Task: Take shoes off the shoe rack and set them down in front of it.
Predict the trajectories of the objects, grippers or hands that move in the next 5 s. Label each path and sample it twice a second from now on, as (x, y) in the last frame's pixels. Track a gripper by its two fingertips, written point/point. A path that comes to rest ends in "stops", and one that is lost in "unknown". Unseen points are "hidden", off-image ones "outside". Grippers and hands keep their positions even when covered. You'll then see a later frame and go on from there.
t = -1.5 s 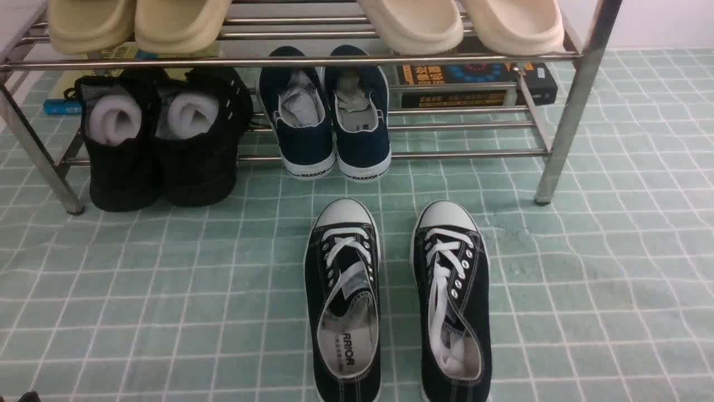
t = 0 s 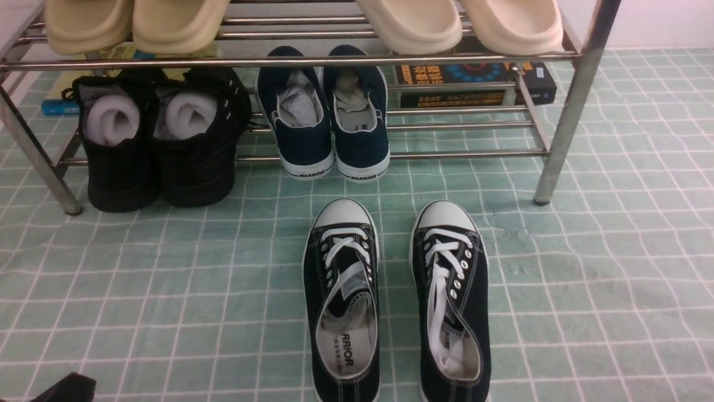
black knit sneaker: (123, 137) (123, 137) (123, 137) (123, 137) (123, 137) (123, 137) (123, 137) (87, 163) (54, 245) (87, 284) (107, 308)
robot's left gripper: outside/(72, 400) (46, 327)/(46, 327) (42, 143)/(42, 143) (65, 138)/(81, 134) (68, 157)/(104, 148) (63, 118)/(99, 106) (81, 150)/(109, 143) (45, 152)/(47, 152) outside (47, 305)/(52, 302) outside/(49, 259)

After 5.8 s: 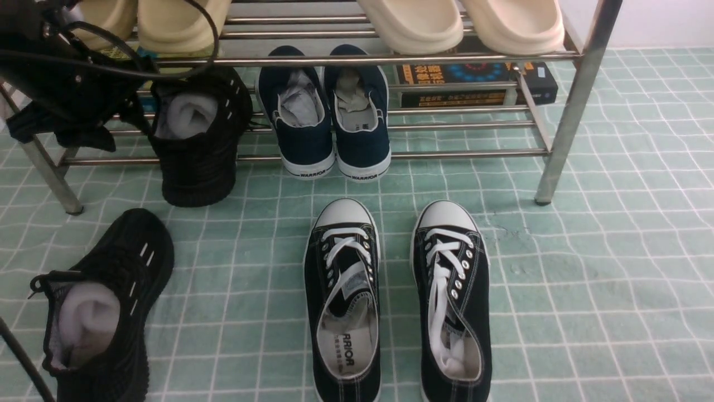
black knit sneaker: (201, 133) (203, 136) (178, 156) (210, 271) (209, 297) stops
robot's left gripper: (121, 142)/(154, 126) (161, 162)/(180, 152) (137, 174)/(138, 174) (169, 287)/(171, 286) (162, 280)/(177, 274) (103, 212)/(117, 211) (35, 245)/(35, 245) outside outside (38, 286)/(42, 286) outside

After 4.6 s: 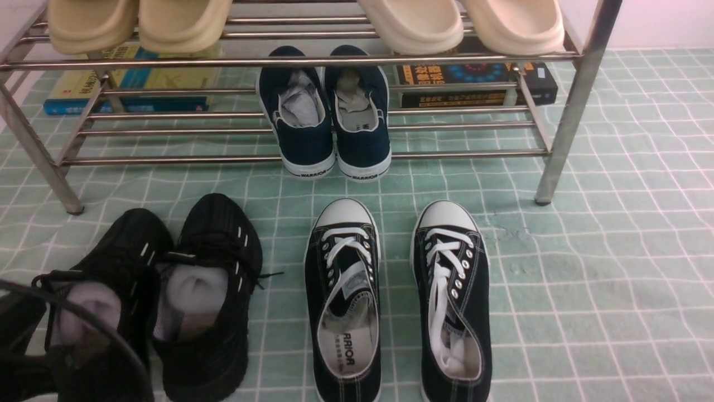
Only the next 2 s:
robot's left gripper: (27, 302)/(32, 301) outside outside outside outside

